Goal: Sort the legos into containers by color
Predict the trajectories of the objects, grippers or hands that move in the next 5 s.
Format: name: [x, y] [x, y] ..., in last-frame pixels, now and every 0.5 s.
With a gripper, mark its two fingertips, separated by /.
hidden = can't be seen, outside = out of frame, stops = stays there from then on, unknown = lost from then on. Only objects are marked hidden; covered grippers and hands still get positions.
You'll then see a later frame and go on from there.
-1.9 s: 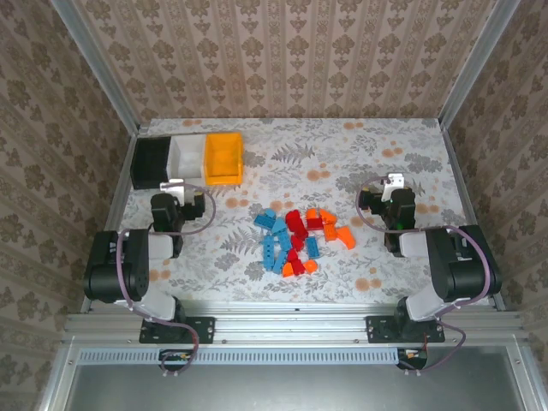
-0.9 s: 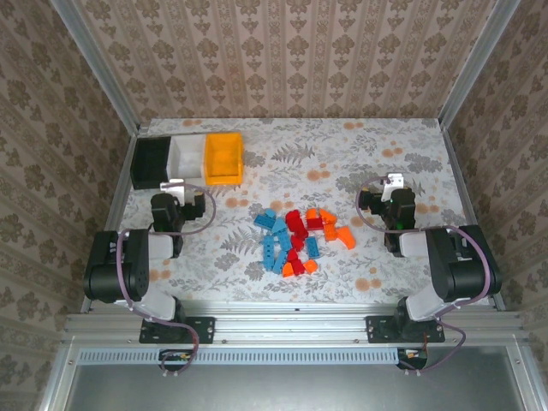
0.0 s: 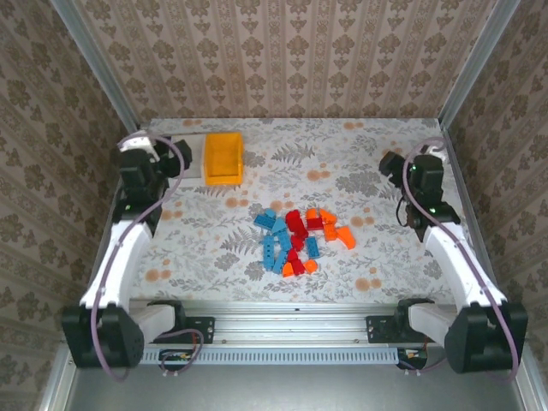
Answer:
black, white and yellow three-bin tray: [188, 160] [188, 160] [207, 163] [235, 166] [263, 170] [280, 172] stops
robot's left gripper: [154, 154]/[181, 143] [231, 164]/[254, 161] [262, 171]/[280, 169] [325, 180]/[348, 181] [290, 140]/[312, 138] [243, 186]/[266, 183] [239, 205]/[261, 203] [243, 224]/[264, 223] [243, 225]/[264, 224] [247, 226]/[268, 223] [230, 221]/[250, 210]
robot's right gripper: [391, 157]/[413, 171] [358, 186]/[381, 198] [355, 192]/[379, 202] [361, 195]/[384, 206] [343, 197]/[357, 201] [334, 184]/[339, 185] [344, 196]/[360, 199] [348, 245]/[364, 247] [343, 240]/[359, 241] [349, 232]/[355, 232] [326, 185]/[332, 185]

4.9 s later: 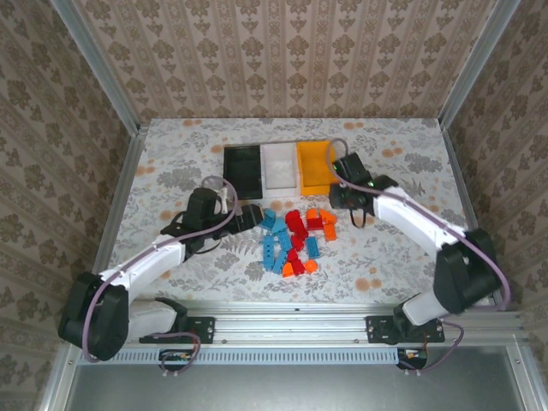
long blue brick: [269, 253] [269, 253] [269, 253] [269, 253] [269, 253] [269, 253] [265, 252] [254, 223] [242, 187] [243, 181] [243, 175]
robot's left gripper: [240, 222]/[261, 214] [219, 227]/[237, 213] [220, 235]/[239, 221] [249, 239]/[269, 236] [257, 244]/[277, 246] [262, 247]/[276, 248] [262, 246]/[271, 247] [250, 231]/[258, 232] [237, 184]/[245, 184] [239, 169]/[251, 169] [235, 169]/[259, 168]
robot's right gripper: [337, 198]/[342, 198] [312, 172]/[318, 172] [309, 170]/[318, 170] [319, 190]/[331, 190] [325, 204]/[337, 204] [325, 205]/[337, 206] [325, 203]/[338, 204] [326, 201]/[338, 202] [325, 209]/[338, 210] [321, 215]/[335, 215] [295, 228]/[312, 224]

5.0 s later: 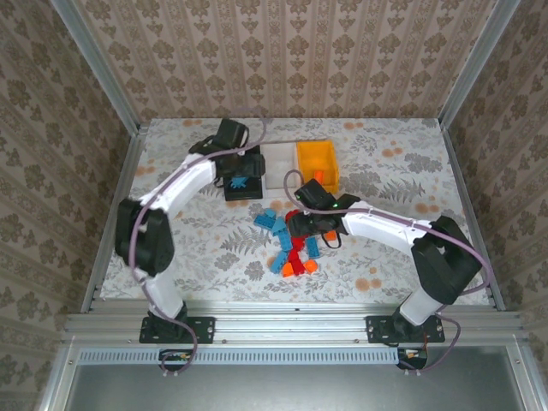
small red brick: [301, 232] hidden hidden hidden hidden hidden [277, 176] stops
robot's left gripper: [236, 169]/[259, 168] [218, 226]/[244, 219] [217, 225]/[243, 218] [219, 231]/[244, 223] [216, 244]/[241, 235] [221, 240]/[245, 231] [235, 251]/[259, 245] [245, 242]/[270, 237] [245, 236]/[270, 231] [242, 226]/[268, 221] [238, 232]/[263, 224]
robot's right gripper: [295, 228]/[312, 224] [296, 233]/[306, 229] [299, 228]/[307, 226] [289, 194]/[297, 192] [282, 165]/[291, 163] [288, 168]/[302, 165] [319, 228]/[335, 225] [324, 232]/[337, 230] [328, 232]/[336, 231] [328, 213]/[336, 212] [317, 166]/[327, 166]

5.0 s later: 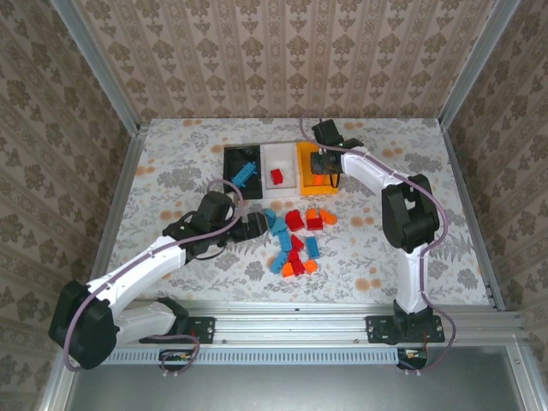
blue brick: [279, 262] [279, 262] [279, 262] [278, 263] [277, 263] [264, 245] [248, 199] [246, 176] [250, 180] stops
robot's left gripper: [238, 232]/[263, 225] [248, 236]/[274, 233] [271, 258]/[289, 265] [273, 257]/[287, 263] [273, 253]/[287, 258] [272, 257]/[277, 259] [240, 177]/[246, 177] [236, 166]/[245, 165] [223, 166]/[246, 163] [210, 233]/[236, 226] [209, 234]/[234, 225]
robot's right gripper: [317, 166]/[327, 166] [320, 173]/[337, 172] [335, 204]/[353, 204] [335, 203]/[352, 203] [335, 203]/[352, 203] [334, 204]/[351, 203] [331, 206]/[348, 206] [325, 213]/[342, 213] [314, 221]/[330, 219] [292, 236]/[307, 232] [296, 238]/[305, 235]

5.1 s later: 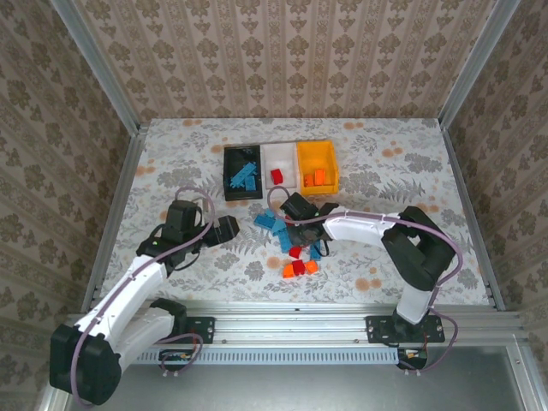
rounded orange brick: hidden hidden [328, 217] [328, 217] hidden hidden hidden hidden hidden [325, 172] [325, 172]
robot's left gripper: [209, 234]/[234, 225] [210, 234]/[235, 226] [210, 245]/[233, 234] [211, 245]/[234, 233] [221, 247]/[244, 236] [242, 239]/[266, 232] [240, 237]/[264, 230] [238, 237]/[262, 230] [233, 238]/[257, 230] stops
robot's right gripper: [296, 236]/[304, 234] [296, 230]/[302, 227] [279, 164]/[286, 162] [277, 170]/[290, 167] [313, 208]/[328, 204] [324, 219]/[339, 216] [323, 212]/[330, 211] [322, 170]/[329, 169] [314, 162]/[327, 161] [315, 202]/[333, 199] [309, 243]/[328, 241]

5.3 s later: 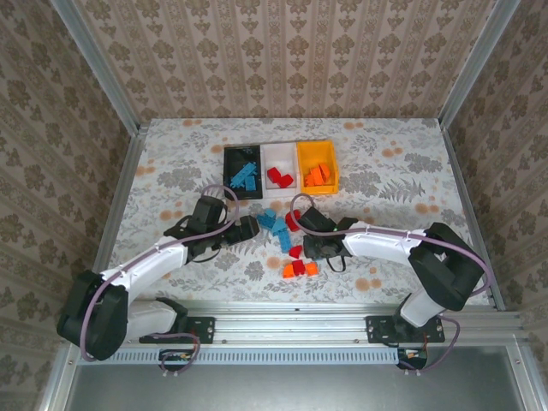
rectangular red brick: hidden hidden hidden hidden [314, 224] hidden hidden hidden hidden hidden [288, 176]
robot's left gripper: [231, 237]/[255, 228] [219, 240]/[242, 228] [207, 245]/[228, 230] [210, 246]/[230, 231] [228, 245]/[251, 234] [241, 243]/[265, 234] [240, 241]/[264, 232] [226, 239]/[250, 228] [221, 242]/[244, 231] [234, 239]/[259, 228] [245, 236]/[265, 220]
robot's right gripper: [311, 248]/[321, 247] [299, 223]/[307, 222] [248, 170]/[255, 167] [244, 172]/[258, 167] [292, 209]/[309, 204] [306, 225]/[326, 221] [311, 224]/[323, 222] [284, 176]/[297, 173] [275, 166]/[291, 162] [305, 196]/[323, 192] [323, 226]/[341, 223]

